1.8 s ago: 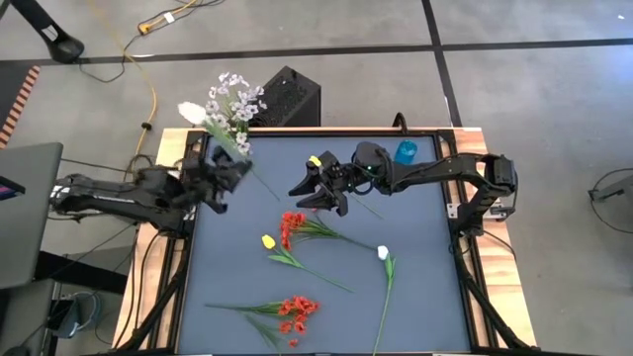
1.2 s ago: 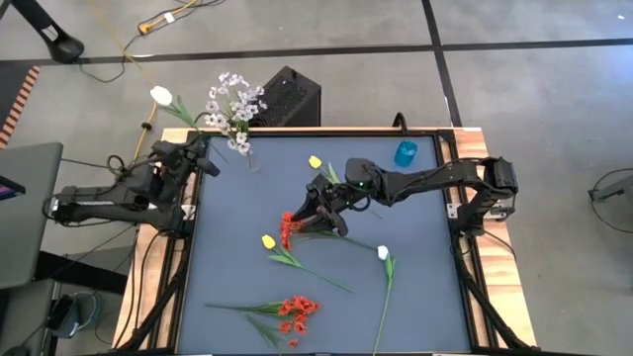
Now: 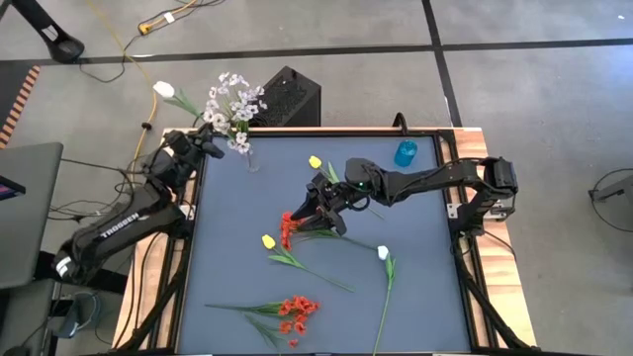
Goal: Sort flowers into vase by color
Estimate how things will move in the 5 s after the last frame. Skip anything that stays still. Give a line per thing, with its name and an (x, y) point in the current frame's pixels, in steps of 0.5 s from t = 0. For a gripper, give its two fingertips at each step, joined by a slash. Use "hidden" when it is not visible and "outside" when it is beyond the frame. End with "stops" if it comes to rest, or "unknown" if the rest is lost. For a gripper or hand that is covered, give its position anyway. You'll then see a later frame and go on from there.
white blossom bunch: (235, 112) (235, 112) (235, 112) (235, 112) (235, 112) (247, 111) (251, 110) (246, 110) (242, 110) (241, 110) (254, 106)
robot's right gripper: (297, 227)/(291, 218) (297, 230)/(291, 220) (296, 229)/(291, 220) (296, 229)/(291, 220) (296, 226)/(291, 217) (296, 226)/(291, 217) (297, 231)/(291, 221) (297, 231)/(291, 221) (296, 230)/(291, 220) (289, 206)/(289, 194) (288, 181)/(291, 169)

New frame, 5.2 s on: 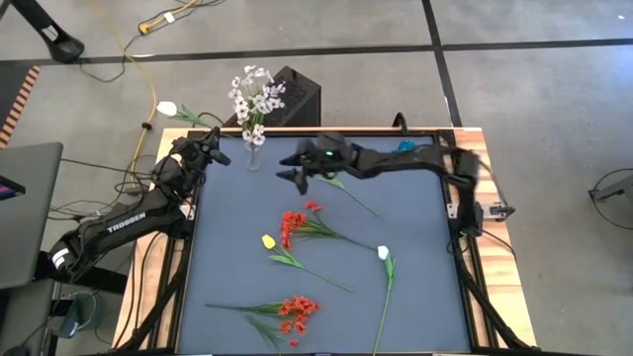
white tulip: (197, 122) (198, 127) (192, 128) (194, 131) (196, 131) (197, 132) (197, 133) (198, 133) (203, 136) (216, 146) (226, 163)
white blossom bunch: (255, 106) (260, 103) (245, 108) (257, 105) (255, 107) (260, 109) (264, 111) (267, 112) (262, 122) (250, 145) (237, 152)
clear glass vase: (253, 158) (253, 157) (254, 159) (254, 158) (253, 158) (254, 159) (255, 161) (255, 162) (257, 169) (260, 182) (260, 185)
robot's left gripper: (219, 128)/(219, 128) (219, 130)/(219, 130) (215, 132)/(215, 132) (217, 135)/(217, 135) (218, 135)/(218, 135) (219, 136)/(219, 136) (221, 138)/(221, 138) (220, 137)/(220, 137) (227, 140)/(227, 140) (243, 159)/(243, 159) (255, 181)/(255, 181)
robot's right gripper: (276, 175)/(280, 164) (261, 149)/(267, 140) (256, 154)/(261, 143) (254, 155)/(260, 144) (253, 149)/(259, 137) (253, 153)/(258, 142) (250, 152)/(256, 141) (252, 153)/(255, 145) (255, 157)/(258, 148) (260, 188)/(261, 178) (259, 188)/(260, 178)

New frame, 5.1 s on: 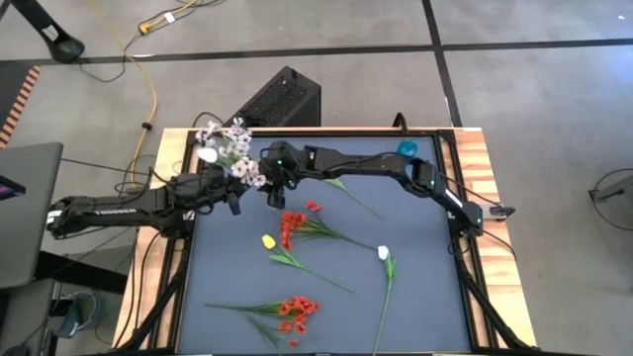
white tulip: (228, 167) (236, 176) (243, 169) (250, 162) (256, 154) (251, 161) stops
white blossom bunch: (234, 153) (234, 154) (238, 146) (242, 137) (246, 129) (240, 134) stops
clear glass vase: (260, 185) (259, 185) (260, 180) (260, 176) (261, 171) (262, 176) stops
robot's left gripper: (257, 183)/(257, 183) (258, 183)/(258, 184) (250, 179)/(252, 182) (237, 179)/(239, 181) (230, 186)/(232, 188) (230, 186)/(232, 188) (231, 187)/(233, 190) (238, 180)/(246, 193) (242, 170)/(253, 184) (246, 161)/(256, 175) (255, 162)/(264, 176)
robot's right gripper: (258, 187)/(259, 177) (256, 186)/(257, 176) (255, 185)/(257, 175) (251, 176)/(253, 166) (250, 165)/(252, 155) (251, 172)/(254, 161) (254, 172)/(258, 160) (266, 175)/(269, 163) (304, 182)/(305, 172) (332, 179)/(333, 169) (353, 201)/(355, 193)

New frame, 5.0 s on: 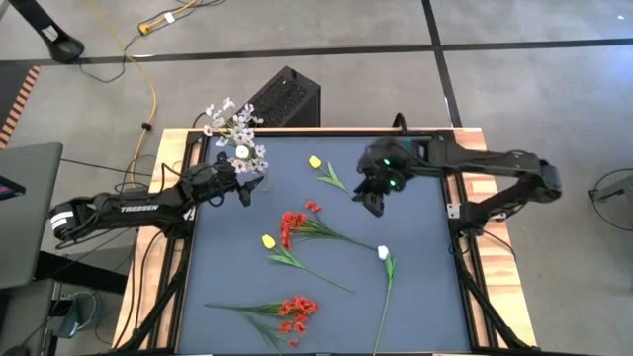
white tulip: (386, 290) (386, 290) (386, 290) (386, 290) (386, 290) (384, 285) (376, 262) (364, 182) (337, 126) (308, 115) (289, 126)
robot's left gripper: (255, 162)/(264, 176) (260, 162)/(267, 173) (260, 164)/(264, 171) (260, 166)/(264, 172) (260, 166)/(264, 172) (260, 166)/(264, 173) (260, 167)/(264, 173) (259, 167)/(264, 173) (260, 168)/(264, 173) (263, 172)/(267, 179) (266, 176)/(269, 183)
robot's right gripper: (353, 201)/(355, 193) (360, 221)/(363, 213) (364, 238)/(367, 230) (383, 277)/(393, 272) (381, 292)/(397, 285) (382, 295)/(396, 292) (380, 275)/(380, 275) (362, 186)/(362, 186) (328, 117)/(328, 117) (292, 125)/(292, 125) (281, 133)/(281, 133)

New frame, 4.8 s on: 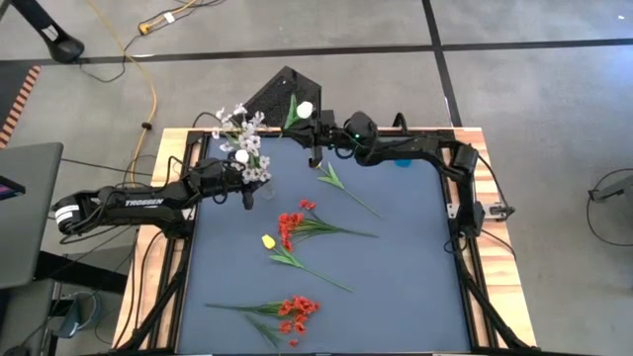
white tulip: (292, 122) (284, 133) (277, 146) (269, 164) (263, 169) (264, 172) (265, 175) (264, 168) (260, 170) (261, 170) (269, 164)
robot's left gripper: (266, 175)/(269, 182) (266, 176)/(269, 183) (266, 176)/(269, 183) (266, 176)/(269, 183) (266, 176)/(269, 183) (265, 176)/(268, 183) (262, 171)/(266, 178) (259, 166)/(264, 175) (254, 163)/(261, 175) (246, 161)/(254, 173) (251, 185)/(254, 196)
robot's right gripper: (282, 128)/(282, 128) (280, 135)/(280, 135) (274, 143)/(274, 143) (270, 162)/(270, 162) (261, 172)/(261, 172) (264, 175)/(265, 168) (300, 187)/(301, 172) (308, 185)/(310, 172) (310, 183)/(313, 169) (312, 178)/(315, 165) (325, 181)/(332, 169)

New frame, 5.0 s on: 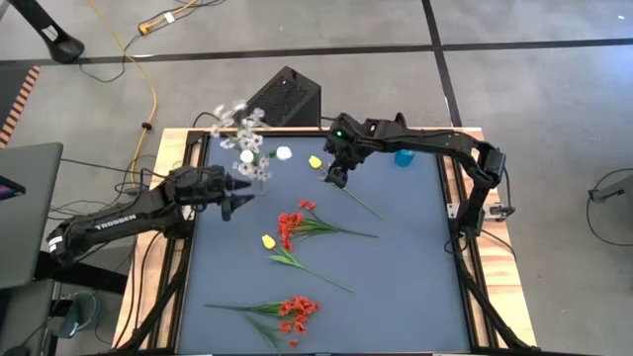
white blossom bunch: (245, 139) (235, 143) stops
yellow tulip: (340, 185) (340, 185) (340, 185) (341, 184) (341, 172) (348, 126) (400, 89) (417, 89) (417, 98) (414, 106) (407, 115)
robot's left gripper: (251, 185)/(254, 196) (250, 207)/(251, 219) (251, 213)/(251, 226) (252, 200)/(254, 215) (251, 195)/(254, 209) (249, 193)/(253, 207) (249, 195)/(254, 207) (247, 190)/(254, 200) (247, 189)/(254, 200) (247, 190)/(254, 200) (244, 183)/(252, 193)
robot's right gripper: (325, 181)/(332, 169) (331, 183)/(339, 171) (335, 189)/(345, 177) (339, 195)/(348, 184) (345, 185)/(345, 184) (348, 136)/(349, 135) (395, 100)/(396, 99) (412, 98)/(413, 98) (413, 106)/(413, 106) (411, 118)/(412, 118) (405, 137)/(417, 130)

